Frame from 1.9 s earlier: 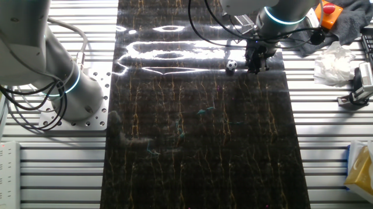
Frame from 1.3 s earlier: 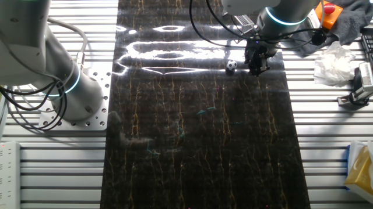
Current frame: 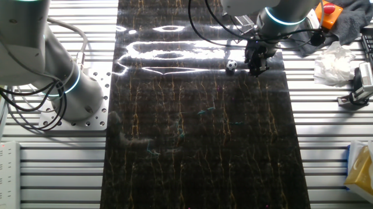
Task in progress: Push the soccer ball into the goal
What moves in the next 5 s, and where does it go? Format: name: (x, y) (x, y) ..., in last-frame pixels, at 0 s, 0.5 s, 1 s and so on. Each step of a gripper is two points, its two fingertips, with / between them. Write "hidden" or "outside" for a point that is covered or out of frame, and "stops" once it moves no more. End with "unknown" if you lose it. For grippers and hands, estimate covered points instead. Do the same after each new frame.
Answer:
small black-and-white soccer ball: (231, 66) (231, 66) (231, 66) (230, 64) (230, 62) (229, 55) (227, 47) (227, 45) (228, 45) hidden hidden
gripper: (247, 65)/(250, 75) (246, 64)/(249, 74) (237, 64)/(239, 74) (231, 62)/(233, 72) (232, 58)/(233, 69) (232, 50)/(232, 61) (231, 44)/(231, 54) (229, 47)/(229, 53) (228, 45)/(228, 55) (227, 50)/(227, 58) (228, 56)/(228, 61)

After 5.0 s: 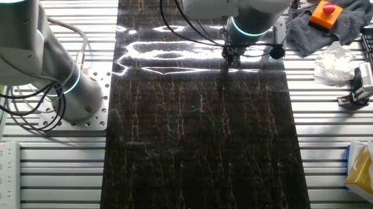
gripper: (228, 56)/(228, 61) (229, 57)/(229, 58) (230, 51)/(230, 51) (230, 50)/(230, 50) (227, 50)/(227, 50) (228, 46)/(228, 46) (229, 45)/(229, 45) (228, 45)/(228, 45) (228, 45)/(228, 45) (227, 43)/(227, 43) (227, 40)/(227, 40)

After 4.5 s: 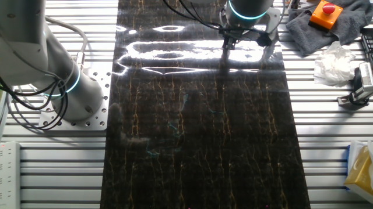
gripper: (227, 42)/(227, 42) (227, 40)/(227, 40) (226, 39)/(226, 39) (226, 38)/(226, 38) (226, 38)/(226, 38) (226, 39)/(226, 39) (226, 39)/(226, 39) (224, 38)/(224, 38) (225, 33)/(225, 33) (227, 31)/(227, 31) (235, 25)/(235, 25)

